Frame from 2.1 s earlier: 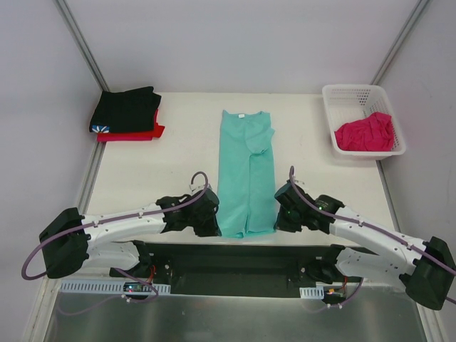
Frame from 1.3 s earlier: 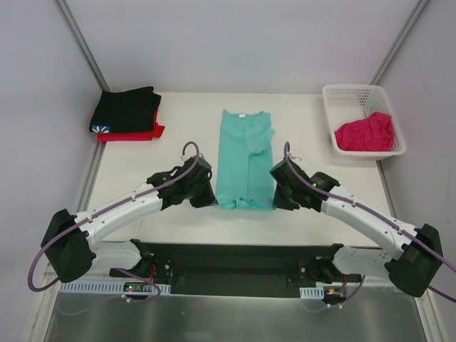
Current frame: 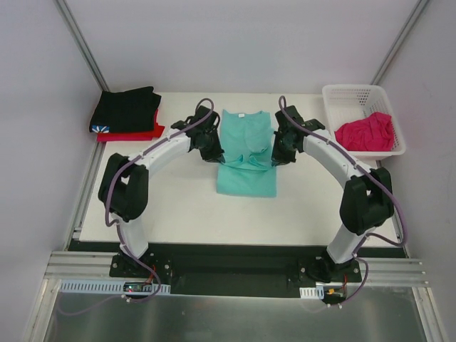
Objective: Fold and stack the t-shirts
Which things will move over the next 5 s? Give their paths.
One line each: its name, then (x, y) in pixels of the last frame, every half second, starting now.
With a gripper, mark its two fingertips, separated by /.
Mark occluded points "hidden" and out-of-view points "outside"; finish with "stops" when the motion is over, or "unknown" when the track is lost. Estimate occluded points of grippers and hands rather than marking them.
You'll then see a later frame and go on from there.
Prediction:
teal t-shirt: (247, 154) (244, 150) (244, 150) (244, 149) (244, 149) (245, 149) (249, 147) (253, 145) stops
robot's left gripper: (223, 161)/(224, 160) (227, 151)/(228, 150) (220, 153)/(234, 148) (212, 154)/(232, 147) (188, 165)/(210, 156) (186, 167)/(208, 159) (186, 168)/(208, 160) (187, 169)/(209, 161) (208, 172)/(226, 165) (215, 168)/(230, 162) (222, 169)/(237, 163)
robot's right gripper: (274, 164)/(274, 164) (267, 157)/(267, 157) (269, 154)/(271, 154) (265, 138)/(271, 140) (254, 167)/(254, 167) (242, 162)/(242, 162) (248, 145)/(248, 145) (251, 126)/(255, 126) (275, 158)/(280, 159) (283, 174)/(291, 177) (281, 176)/(289, 178)

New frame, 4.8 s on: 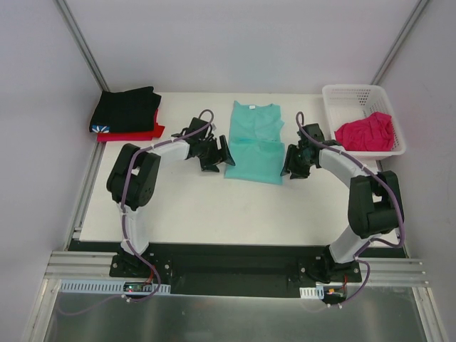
teal t-shirt: (255, 143) (255, 143) (254, 145) (250, 158) (253, 175) stops
robot's left gripper: (220, 170)/(235, 164) (226, 169)/(236, 164) (230, 173)/(234, 172) (227, 190)/(231, 189) (222, 210)/(236, 206) (214, 214)/(227, 209) (223, 217)/(230, 214) (224, 216)/(230, 213) (222, 219)/(229, 216) (222, 219)/(230, 216) (225, 215)/(232, 212)
robot's right gripper: (282, 174)/(290, 177) (280, 181)/(287, 184) (278, 180)/(283, 182) (279, 197)/(280, 197) (279, 210)/(288, 213) (281, 220)/(290, 223) (281, 217)/(289, 221) (282, 215)/(289, 219) (280, 212)/(287, 216) (279, 211)/(285, 214) (275, 214)/(279, 215)

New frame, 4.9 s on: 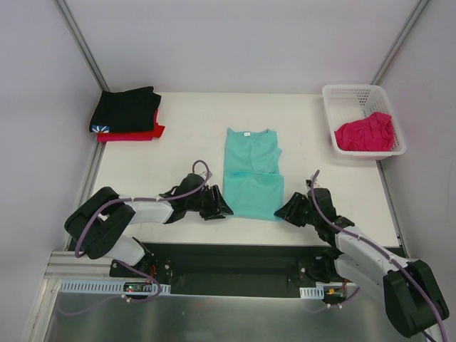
teal t-shirt: (252, 175) (252, 175) (252, 175) (252, 176) (250, 179) (249, 174) (246, 163) (244, 152) (242, 138) (244, 130) (242, 138)
robot's left gripper: (225, 215)/(232, 212) (225, 214)/(232, 211) (222, 213)/(228, 211) (228, 211)/(229, 210) (222, 211)/(223, 211) (223, 198)/(223, 198) (219, 174)/(220, 174) (221, 149)/(221, 149) (220, 127)/(220, 127) (222, 120)/(223, 120) (219, 149)/(219, 149)
robot's right gripper: (275, 213)/(279, 215) (276, 214)/(279, 215) (277, 214)/(280, 215) (277, 214)/(279, 215) (281, 216)/(281, 216) (283, 204)/(283, 204) (277, 181)/(278, 181) (275, 154)/(275, 154) (271, 134)/(271, 134) (273, 129)/(273, 129) (266, 160)/(266, 160)

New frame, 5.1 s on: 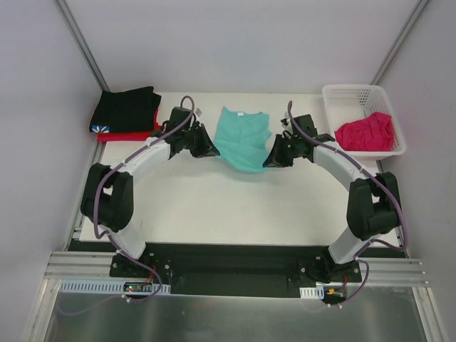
teal t-shirt: (242, 140) (238, 155) (237, 155) (237, 148) (237, 149) (234, 153) (231, 157) (227, 161) (222, 166) (221, 167) (223, 164)
robot's left gripper: (218, 153)/(219, 152) (210, 168)/(211, 168) (213, 131)/(214, 131) (219, 125)/(220, 125) (214, 129)/(214, 128) (202, 147)/(203, 146) (202, 149)/(203, 148) (200, 150)/(201, 150) (194, 161)/(195, 161) (193, 161)/(194, 161) (202, 145)/(203, 145)
robot's right gripper: (264, 165)/(264, 165) (270, 183)/(270, 183) (271, 144)/(271, 144) (270, 139)/(270, 139) (269, 138)/(269, 138) (265, 166)/(265, 166) (261, 164)/(261, 164) (258, 171)/(258, 171) (253, 180)/(253, 180) (250, 168)/(250, 168) (256, 155)/(256, 155)

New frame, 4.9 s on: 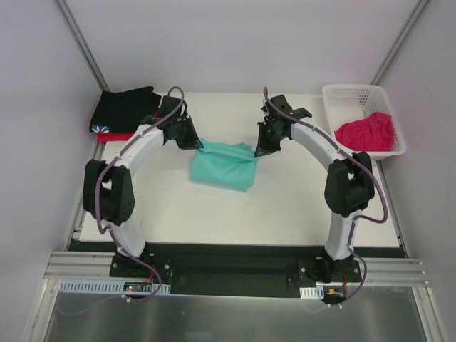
teal t-shirt: (224, 165) (222, 160) (218, 153) (218, 153) (218, 153) (219, 153) (222, 151) (224, 149) (224, 149) (223, 150) (226, 155)
robot's left gripper: (201, 146)/(201, 146) (200, 142)/(201, 142) (188, 140)/(206, 129) (181, 137)/(200, 126) (187, 167)/(208, 158) (186, 163)/(207, 153) (186, 162)/(207, 153) (186, 164)/(206, 155) (187, 144)/(207, 136) (195, 145)/(213, 137) (203, 168)/(220, 159)
robot's right gripper: (256, 156)/(256, 156) (252, 151)/(252, 151) (250, 145)/(258, 147) (248, 144)/(256, 145) (233, 134)/(233, 134) (224, 143)/(224, 143) (225, 142)/(225, 142) (238, 128)/(238, 128) (248, 136)/(251, 137) (262, 158)/(265, 158) (265, 163)/(268, 164)

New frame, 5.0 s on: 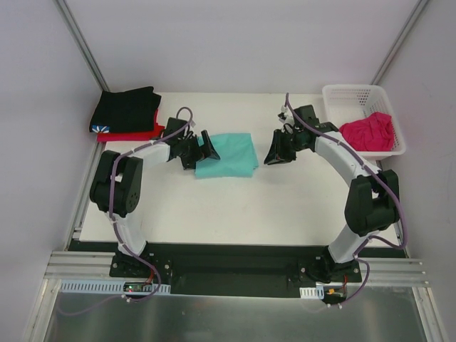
robot's left gripper: (202, 166)/(219, 157) (201, 167)/(219, 159) (198, 169)/(216, 160) (191, 142)/(210, 133) (190, 145)/(209, 137) (195, 139)/(213, 130) (210, 144)/(226, 134) (196, 149)/(212, 140) (190, 141)/(206, 132) (195, 165)/(211, 159) (176, 167)/(186, 163)
robot's right gripper: (265, 162)/(267, 163) (257, 161)/(260, 162) (257, 155)/(260, 155) (255, 152)/(255, 152) (242, 167)/(242, 167) (245, 174)/(245, 174) (246, 174)/(246, 174) (248, 173)/(248, 173) (249, 173)/(249, 173) (252, 147)/(252, 147) (274, 139)/(274, 139)

